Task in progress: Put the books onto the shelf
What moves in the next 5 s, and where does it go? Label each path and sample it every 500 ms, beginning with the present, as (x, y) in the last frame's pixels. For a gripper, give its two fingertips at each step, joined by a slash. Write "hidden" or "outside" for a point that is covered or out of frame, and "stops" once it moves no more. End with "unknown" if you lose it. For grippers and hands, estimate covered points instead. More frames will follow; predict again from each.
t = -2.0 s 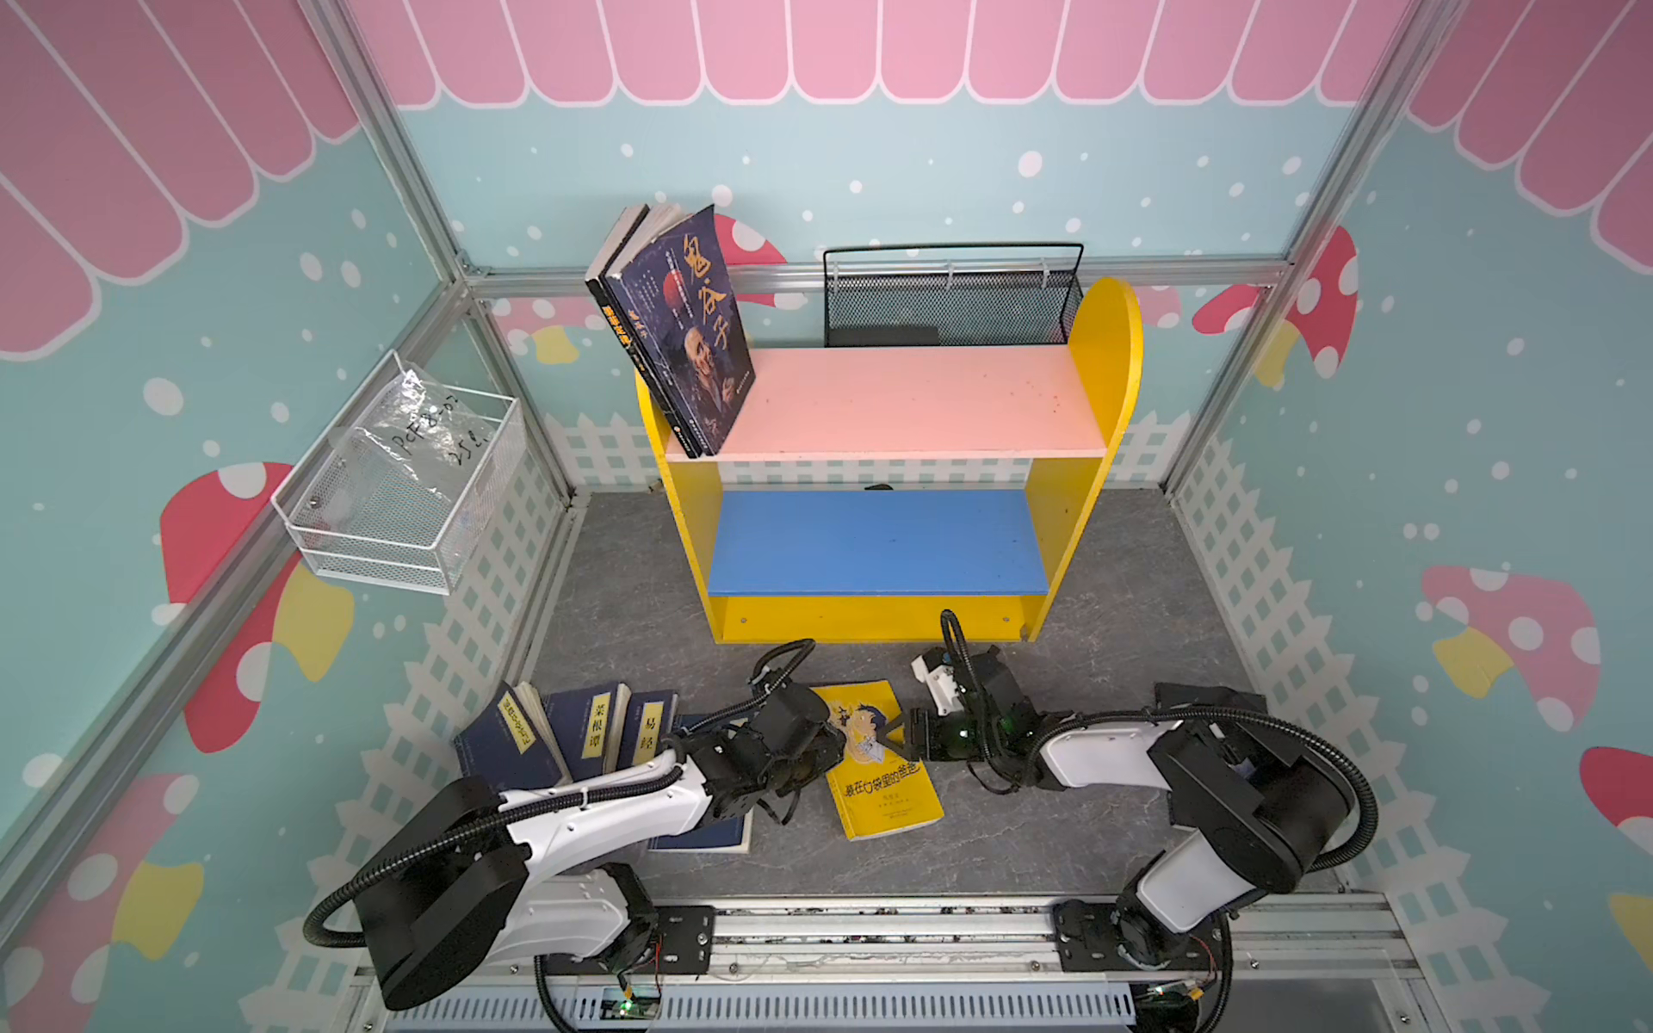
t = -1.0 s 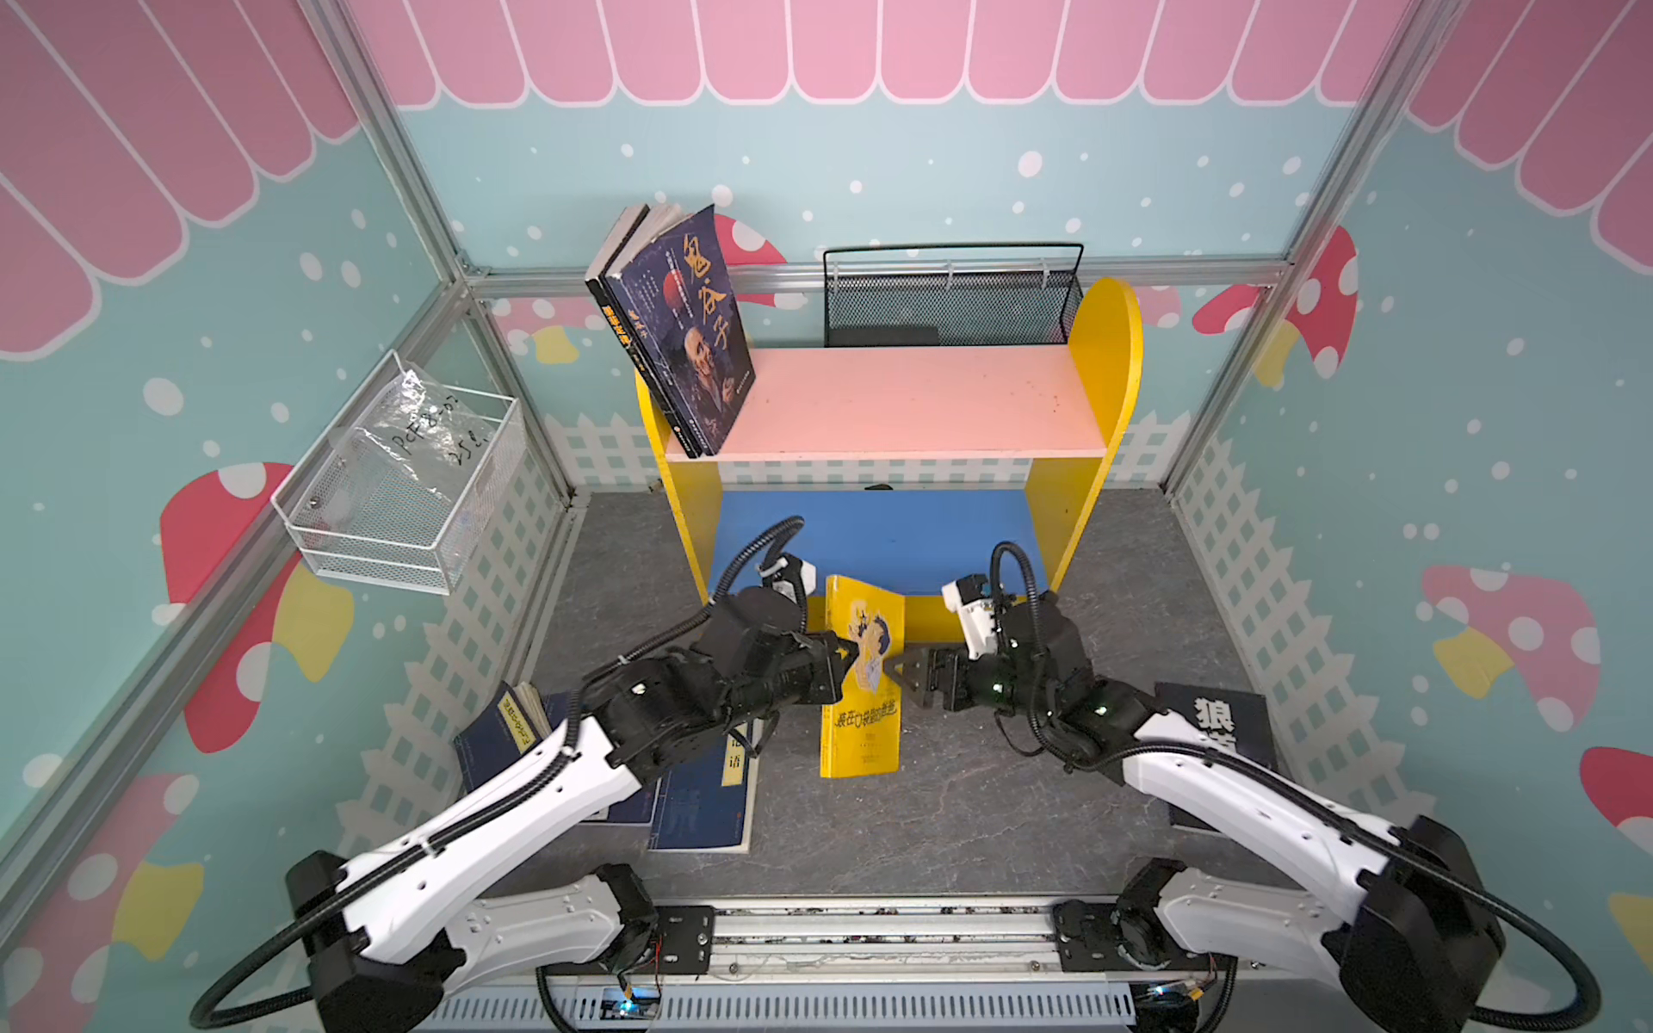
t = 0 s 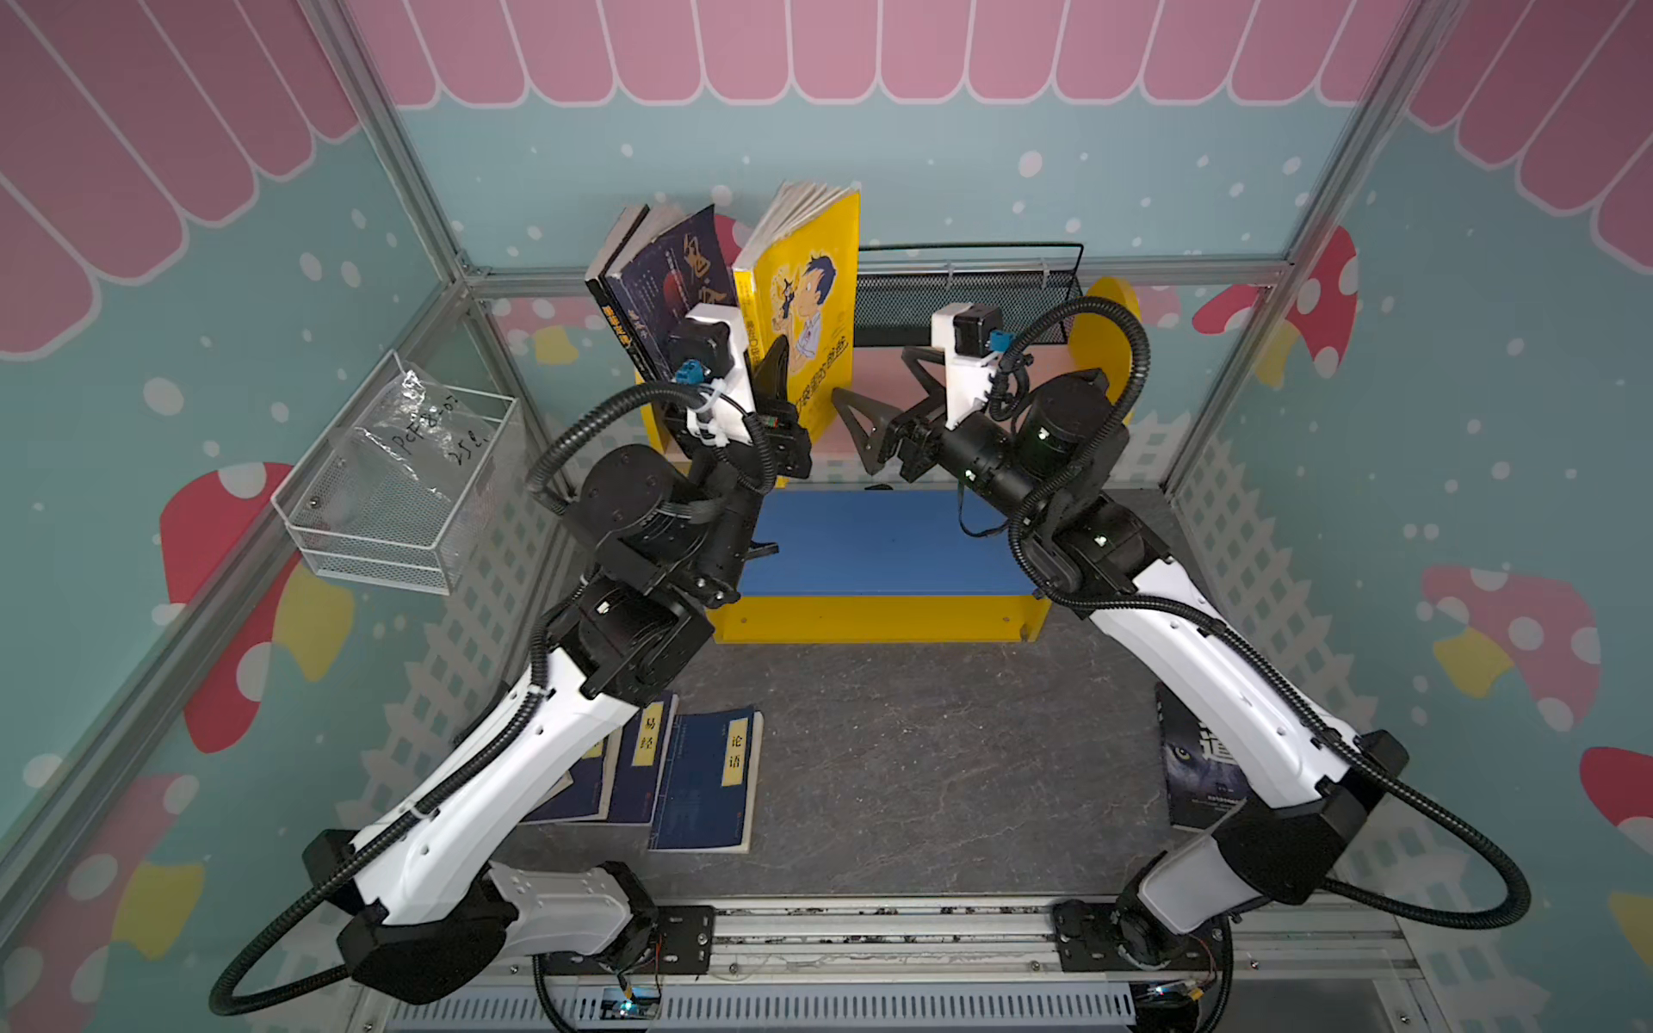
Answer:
yellow book with cartoon cover: (803, 320) (745, 312) (728, 315) (727, 319) (712, 316) stops
robot's left gripper: (763, 336)/(774, 338) (701, 317)/(712, 316) (705, 327)/(715, 326) (709, 329)/(718, 328) (690, 326)/(700, 324) (685, 327)/(696, 325) (640, 319)/(679, 311) (533, 369)/(593, 352) (536, 424)/(593, 406) (520, 445)/(577, 427) (499, 463)/(555, 443)
robot's right gripper: (834, 393)/(901, 354) (774, 384)/(836, 351) (760, 392)/(819, 361) (755, 390)/(811, 361) (745, 392)/(797, 364) (740, 395)/(792, 365) (730, 395)/(781, 366) (730, 391)/(783, 365) (762, 380)/(824, 365) (775, 387)/(838, 367) (760, 391)/(823, 367)

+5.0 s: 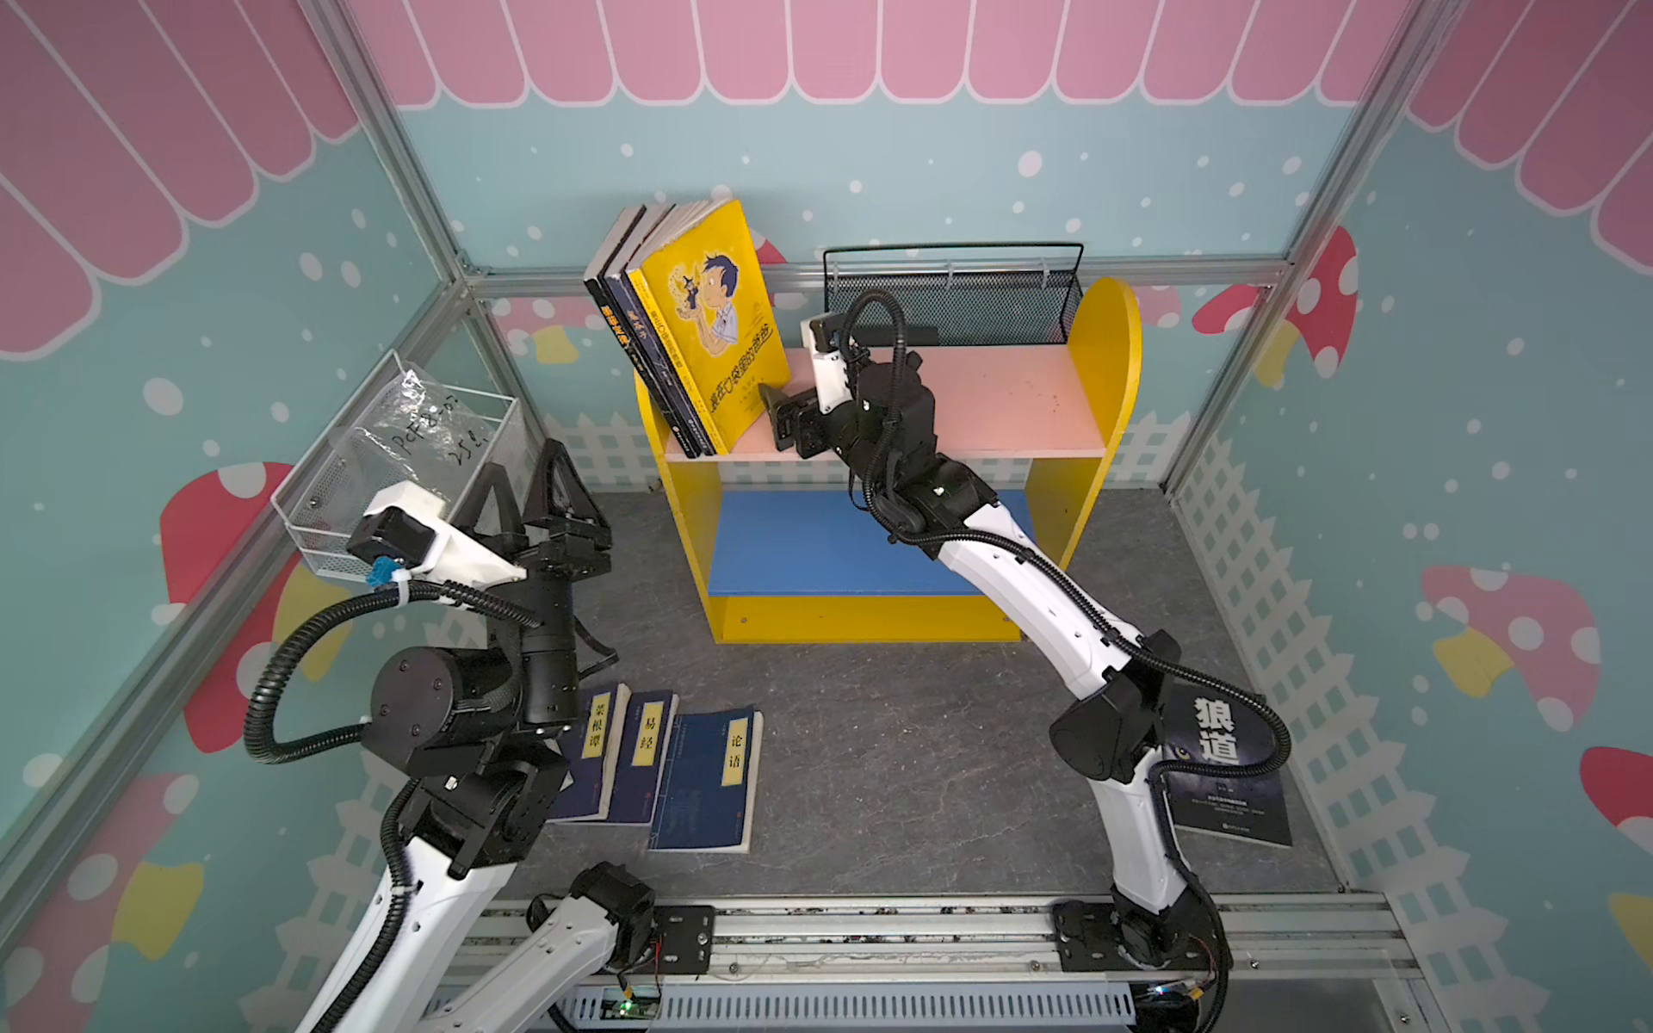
black book with white characters: (1222, 762) (1222, 762) (1222, 762) (1222, 762) (1222, 762) (1222, 762) (1175, 770) (1152, 780) (1155, 782) (1158, 784) (1113, 772)
robot's left gripper: (499, 463)/(555, 443) (559, 479)/(640, 465) (703, 523)/(771, 527) (826, 606)/(889, 617) (851, 628)/(910, 633) (862, 626)/(920, 632) (868, 623)/(925, 629) (941, 706)/(995, 724) (1039, 772)/(1095, 784) (1077, 776)/(1140, 782) (1049, 735)/(1105, 728)
robot's right gripper: (760, 391)/(823, 367) (777, 401)/(846, 371) (903, 483)/(980, 448) (1106, 582)/(1184, 603) (1218, 648)/(1276, 690) (1218, 693)/(1270, 738) (1173, 687)/(1212, 729) (1146, 694)/(1189, 736) (1145, 696)/(1189, 736) (1135, 684)/(1175, 721) (1105, 686)/(1141, 723)

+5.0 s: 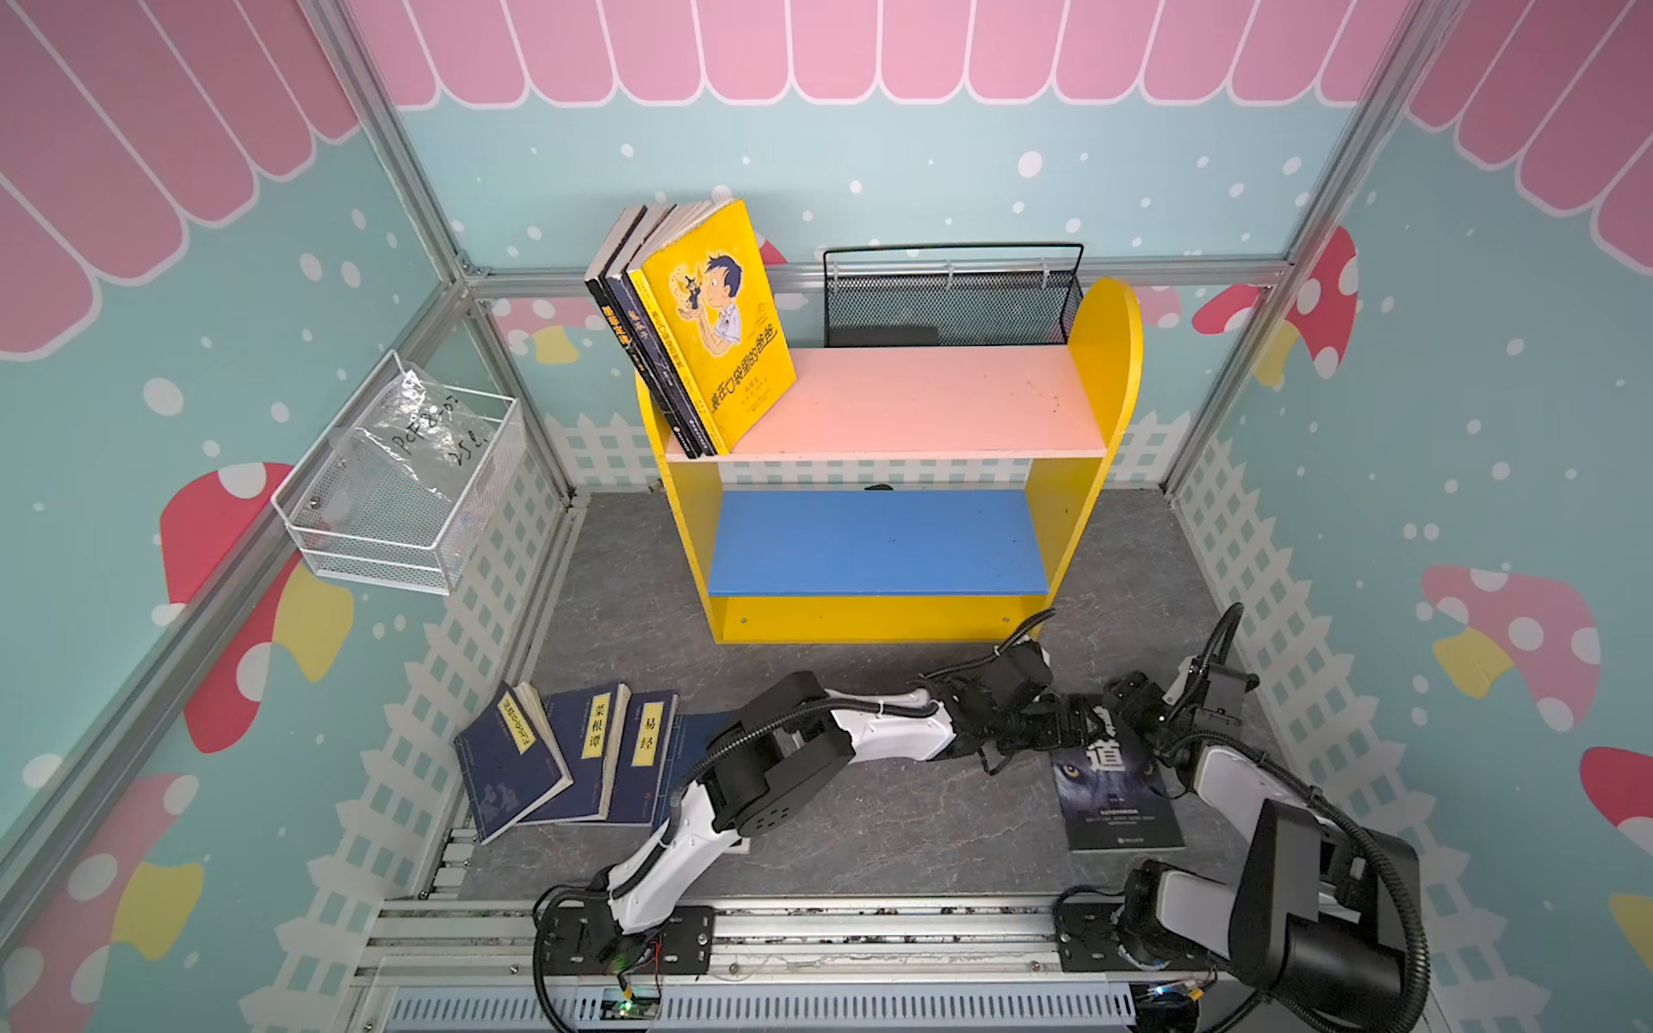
black book with white characters: (1113, 772) (1020, 764) (1020, 764) (1020, 759) (1019, 754) (1016, 754) (1010, 746) (963, 694) (866, 541) (766, 344) (748, 305)
robot's left gripper: (1049, 734)/(1105, 728) (961, 718)/(1015, 705) (946, 746)/(1006, 743) (971, 751)/(1026, 745) (1004, 713)/(1038, 690) (985, 731)/(1011, 718) (988, 725)/(994, 724) (954, 675)/(961, 676) (791, 497)/(802, 499) (745, 327)/(757, 328) (724, 307)/(735, 307)
robot's right gripper: (1105, 686)/(1141, 723) (1052, 702)/(1086, 739) (1063, 713)/(1109, 746) (1030, 717)/(1072, 743) (1014, 704)/(1048, 728) (1010, 703)/(1043, 727) (1009, 704)/(1045, 729) (1039, 543)/(1091, 549) (1036, 424)/(1084, 395) (905, 331)/(956, 303) (814, 349)/(865, 322)

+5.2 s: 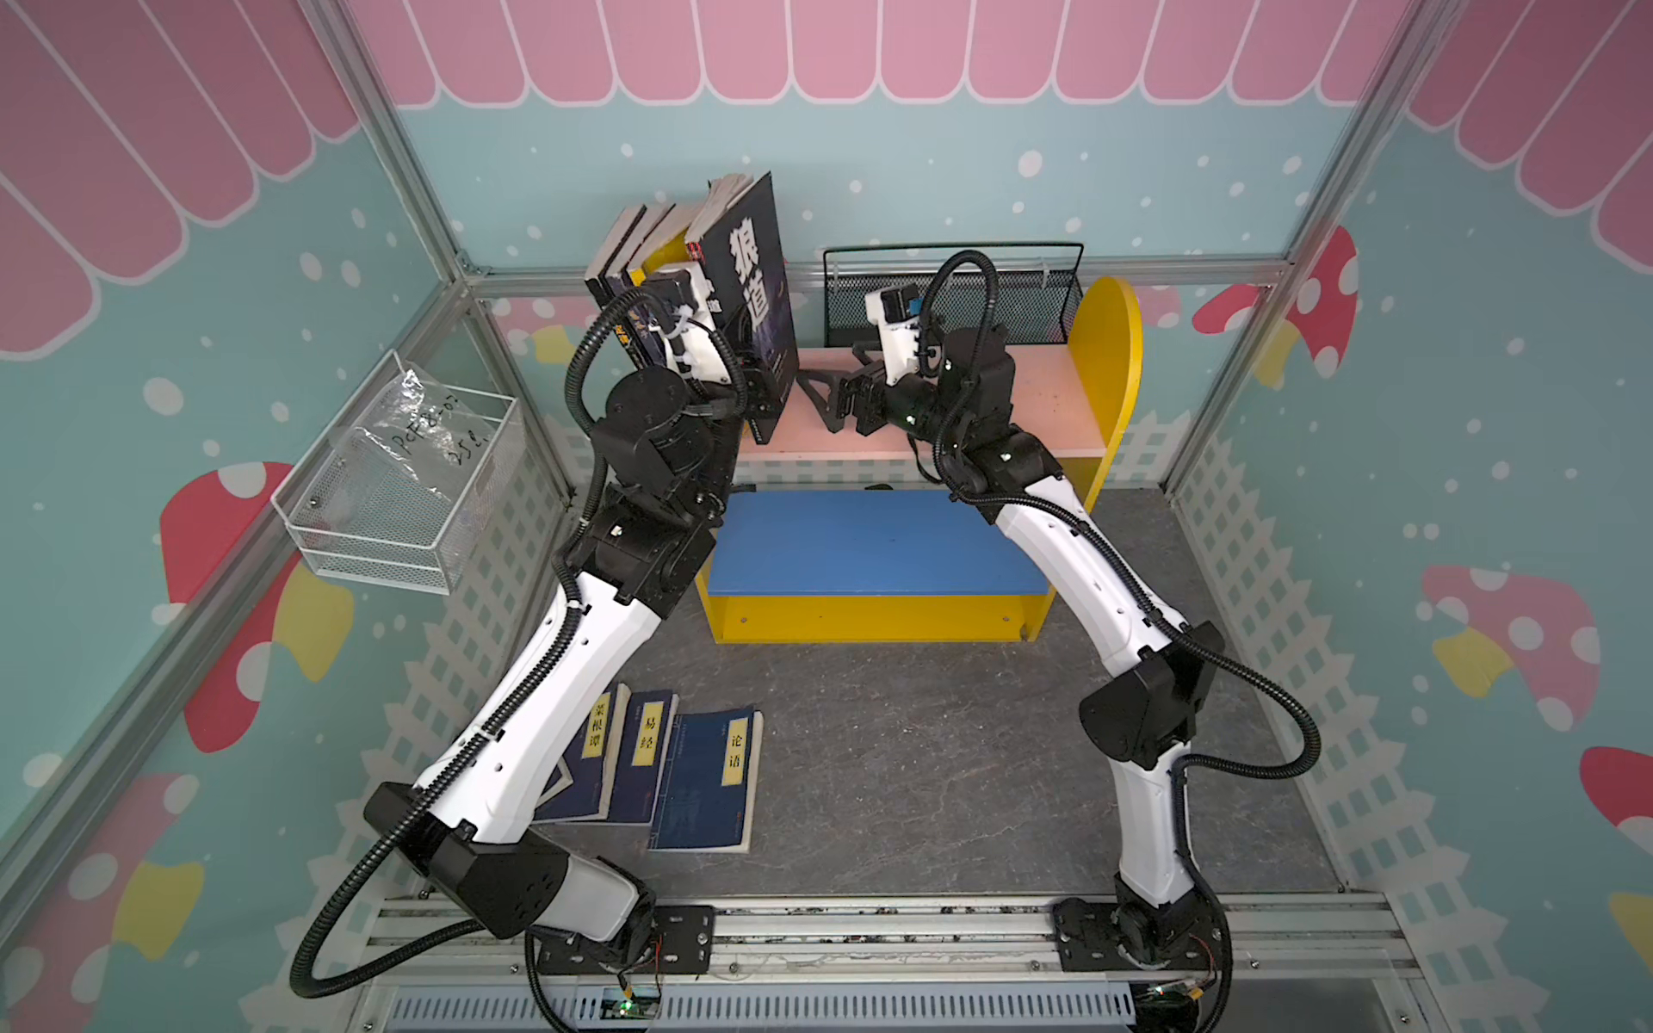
black book with white characters: (749, 305) (751, 314) (747, 319) (736, 318) (729, 318) (726, 318) (716, 324) stops
robot's left gripper: (730, 310)/(740, 310) (741, 325)/(751, 325) (732, 326)/(742, 326) (723, 327)/(733, 327) (717, 328)/(727, 328) (712, 330)/(723, 329) (686, 328)/(725, 324) (612, 357)/(682, 346) (478, 451)/(552, 425) (515, 510)/(590, 486) (597, 619)/(661, 593)
robot's right gripper: (798, 375)/(851, 350) (775, 382)/(833, 355) (763, 382)/(821, 354) (754, 383)/(812, 354) (747, 383)/(804, 353) (744, 383)/(801, 353) (740, 383)/(797, 354) (737, 381)/(793, 354) (743, 379)/(803, 351) (779, 383)/(847, 350) (807, 496)/(868, 463)

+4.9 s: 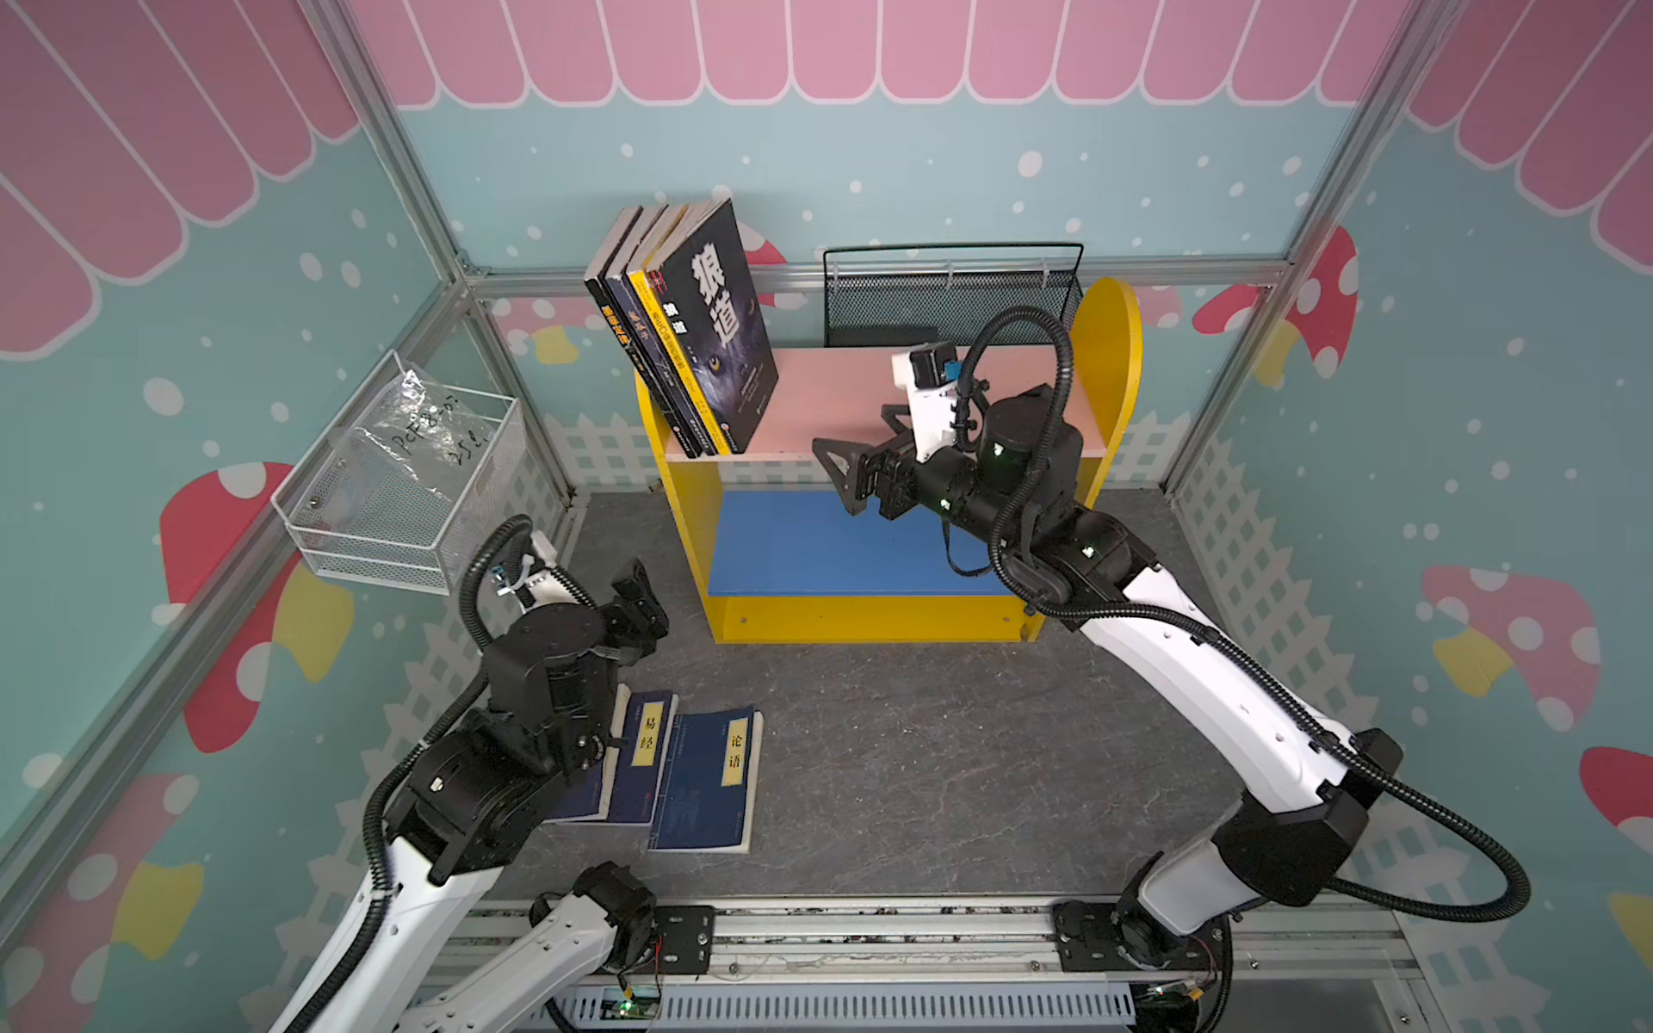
blue book with yellow label: (705, 780) (705, 780) (705, 780) (705, 780) (705, 780) (705, 780) (704, 779) (722, 766) (759, 743) (805, 714) (873, 666)
robot's left gripper: (572, 592)/(639, 565) (636, 724)/(691, 694) (653, 780)/(703, 743) (656, 796)/(701, 753) (670, 804)/(712, 762) (684, 798)/(722, 756) (689, 796)/(724, 754) (688, 798)/(723, 755) (682, 747)/(728, 710) (725, 712)/(784, 701) (813, 683)/(853, 688)
robot's right gripper: (814, 446)/(879, 415) (819, 686)/(870, 664) (770, 724)/(814, 717) (740, 736)/(775, 736) (730, 743)/(759, 745) (737, 743)/(755, 745) (724, 748)/(739, 749) (728, 748)/(732, 748) (763, 739)/(767, 739) (831, 682)/(835, 681) (898, 646)/(901, 645)

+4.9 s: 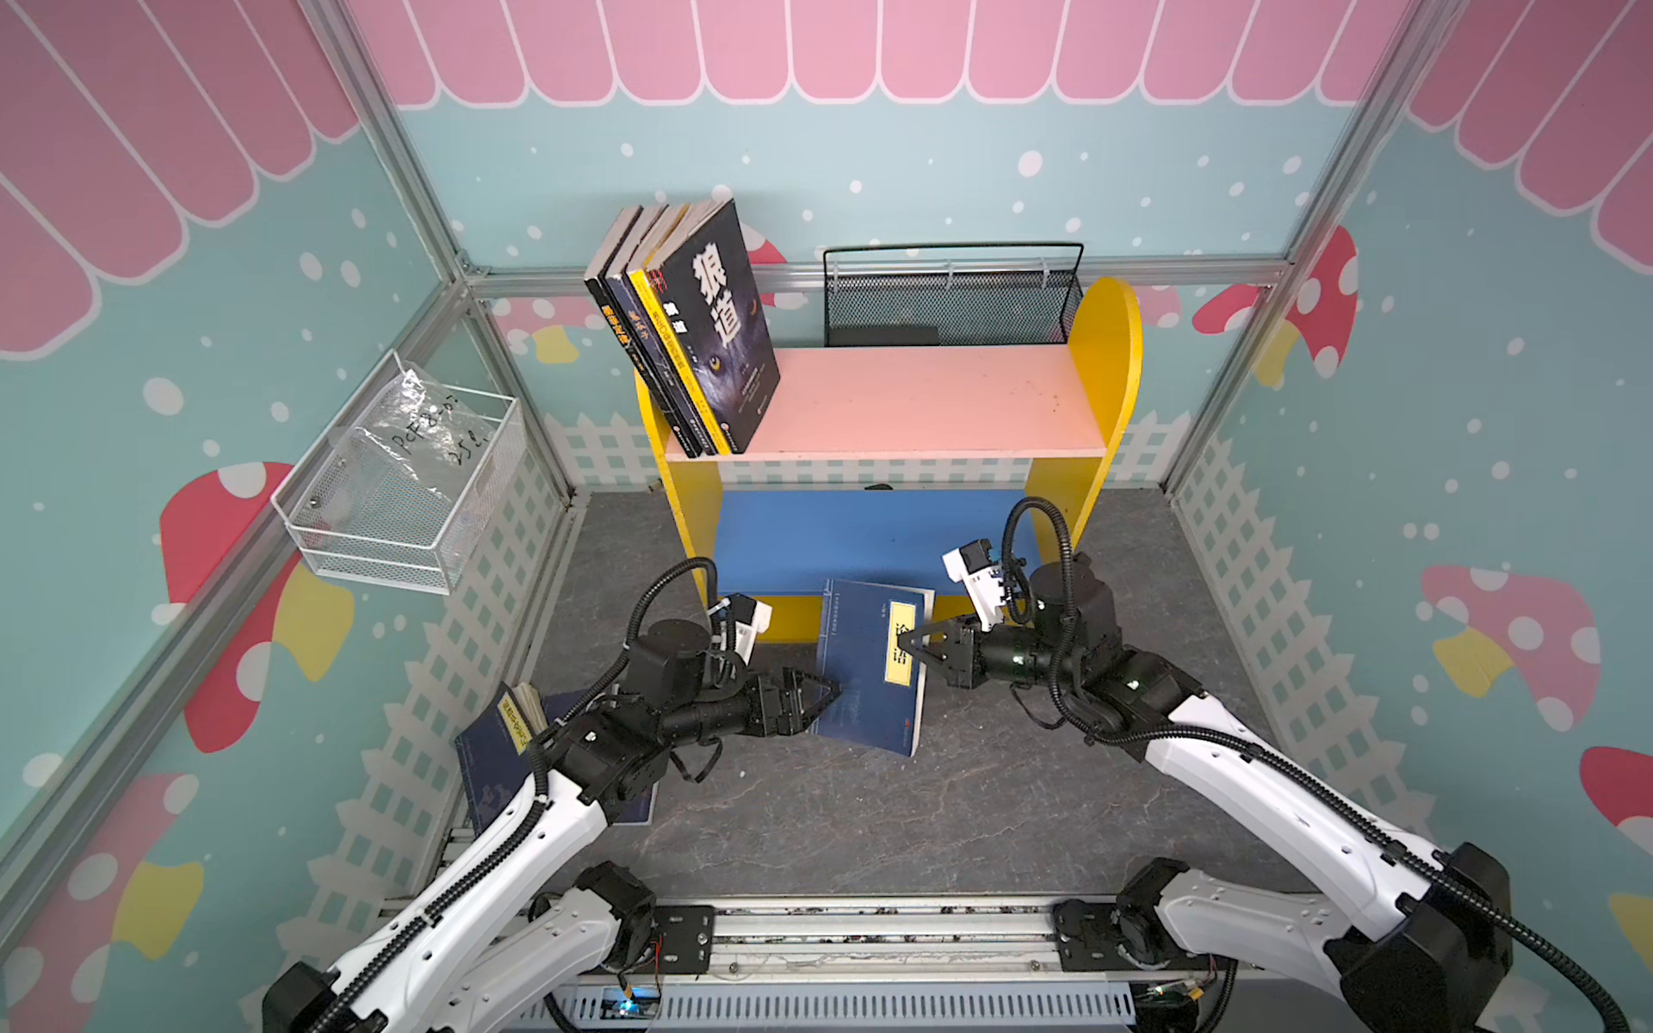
blue book with yellow label: (873, 666) (873, 664) (864, 655) (846, 627) (855, 606) (871, 597) (884, 597) (890, 598) stops
robot's left gripper: (794, 687)/(839, 689) (857, 673)/(875, 680) (857, 669)/(862, 671) (839, 642)/(841, 643) (849, 622)/(852, 622) (868, 608)/(871, 607) (879, 612)/(881, 611) (865, 616)/(883, 611) (863, 625)/(869, 623) (866, 625)/(868, 624) (786, 625)/(814, 616)

